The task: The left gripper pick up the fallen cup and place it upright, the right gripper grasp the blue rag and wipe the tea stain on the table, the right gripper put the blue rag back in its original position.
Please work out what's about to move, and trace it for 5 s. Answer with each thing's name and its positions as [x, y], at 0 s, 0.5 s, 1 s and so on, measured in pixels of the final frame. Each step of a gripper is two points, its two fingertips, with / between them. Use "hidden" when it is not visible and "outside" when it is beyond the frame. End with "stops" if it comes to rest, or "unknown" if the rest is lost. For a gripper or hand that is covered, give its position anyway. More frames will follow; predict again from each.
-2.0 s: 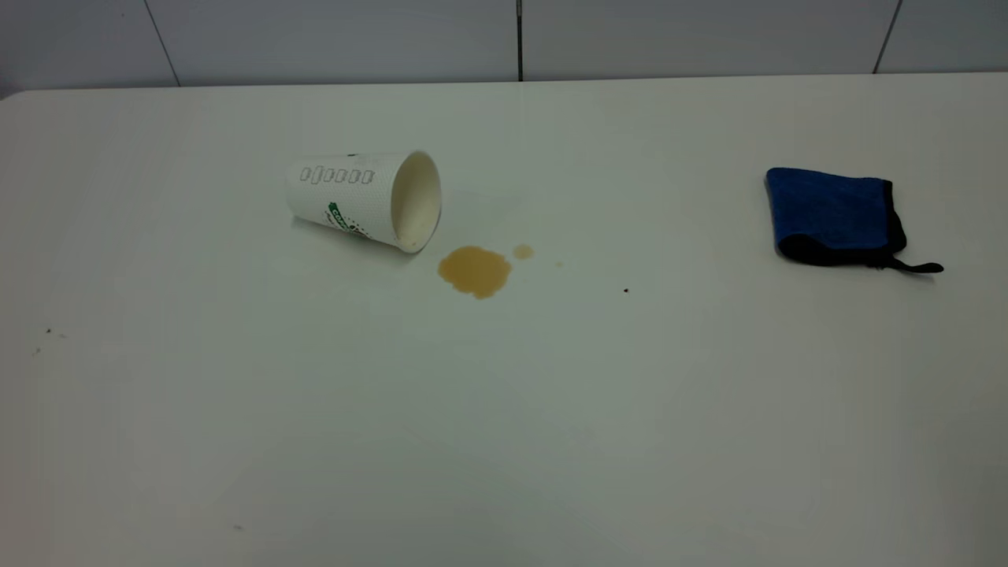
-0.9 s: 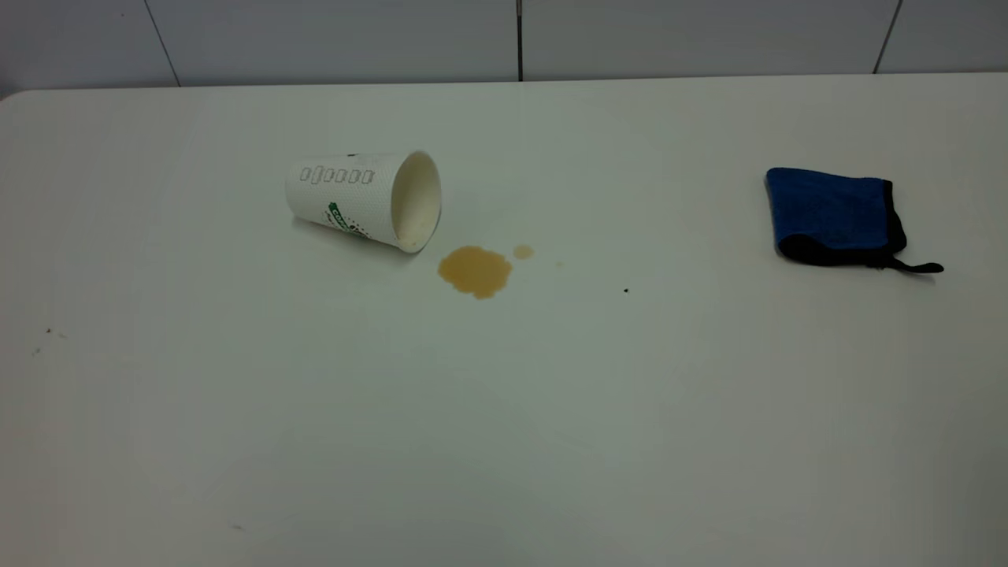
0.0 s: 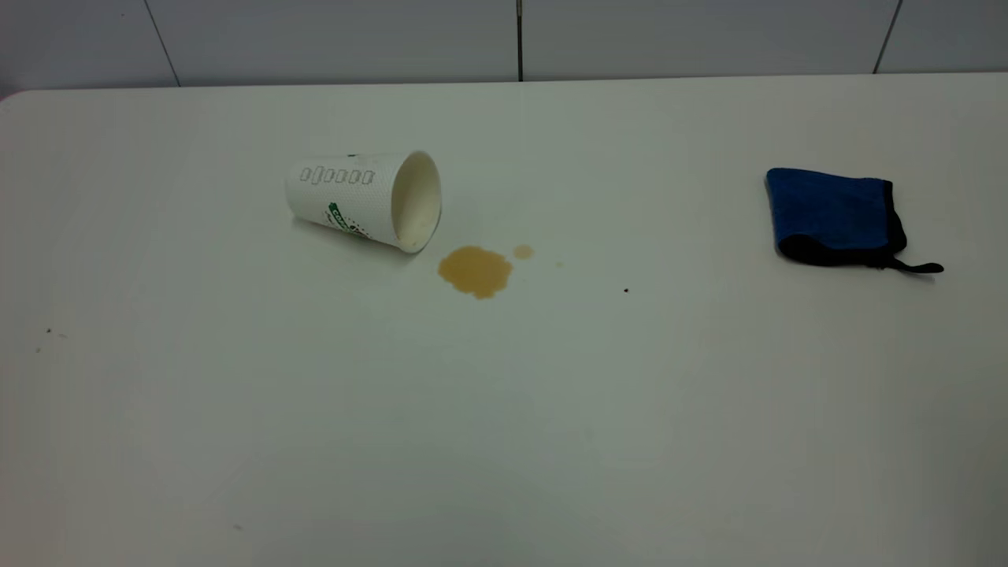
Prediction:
white paper cup: [365, 200] [365, 200] [365, 200] [365, 200] [365, 200] [365, 200] [364, 194] [359, 182] [343, 168] [334, 205] [334, 205]
robot's left gripper: outside outside outside/[69, 121] [321, 106]/[379, 136] [394, 132]/[443, 171] [371, 139]/[421, 178] [340, 165]/[377, 198] [336, 151]/[336, 151] [299, 139]/[299, 139] [297, 195]/[298, 195] [278, 173]/[316, 178]

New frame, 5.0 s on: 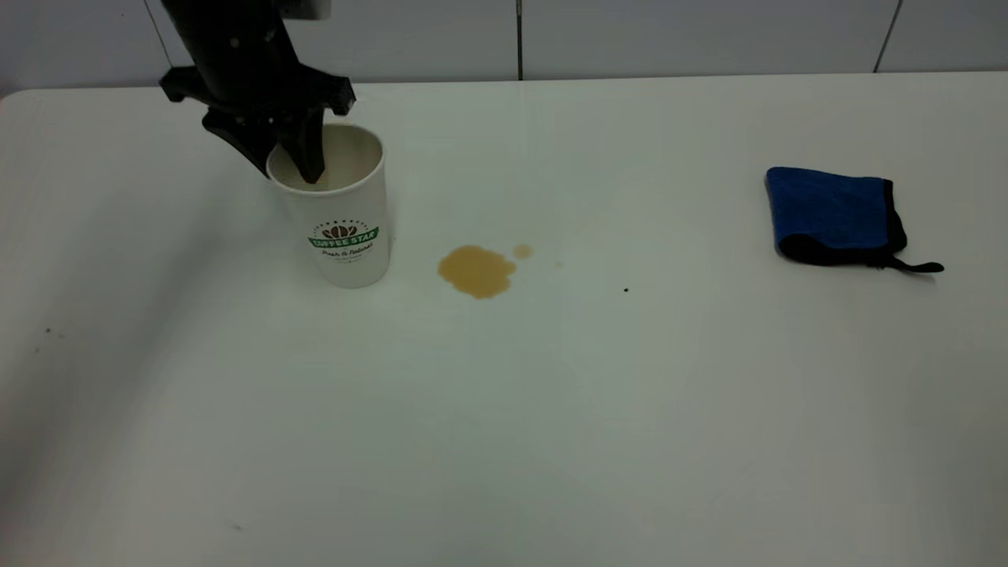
robot's left gripper: [278, 173]/[316, 178] outside outside outside outside outside outside stops
robot's right gripper: outside outside outside outside outside outside outside outside outside [978, 105]/outside [868, 137]/[935, 134]

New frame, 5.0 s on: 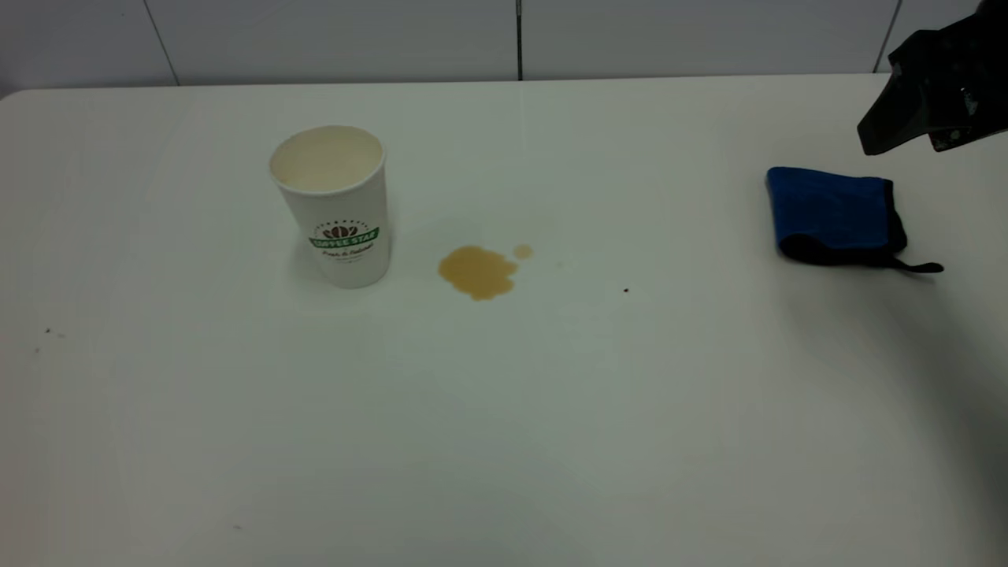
blue rag with black trim: [836, 217] [836, 217] [836, 217] [801, 219] [655, 225] [551, 249] [471, 302] [491, 274] [512, 246] [557, 229] [680, 232]
robot's right gripper: [868, 137]/[935, 134] [806, 168]/[862, 158] [797, 205]/[847, 186] [780, 206]/[783, 205] [594, 197]/[596, 196] [494, 225]/[496, 223] [418, 286]/[420, 285] [466, 305]/[467, 303] [508, 202]/[510, 200] [562, 179]/[564, 178] [701, 202]/[703, 201]

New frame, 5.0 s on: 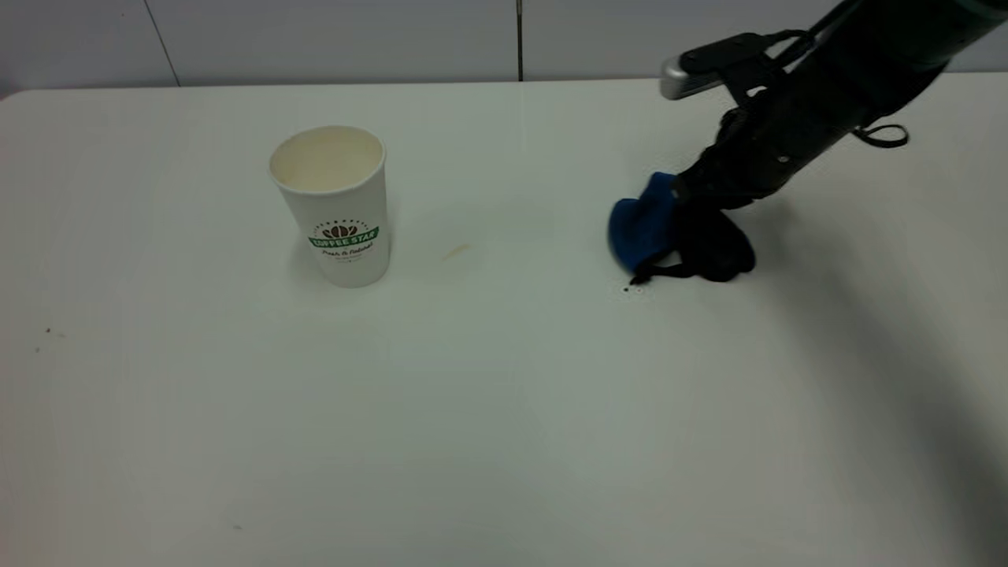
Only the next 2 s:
blue rag with black trim: [680, 232] [747, 236] [803, 239] stops
robot's right gripper: [701, 202]/[703, 201] [827, 197]/[841, 194] [823, 91]/[883, 91] outside outside

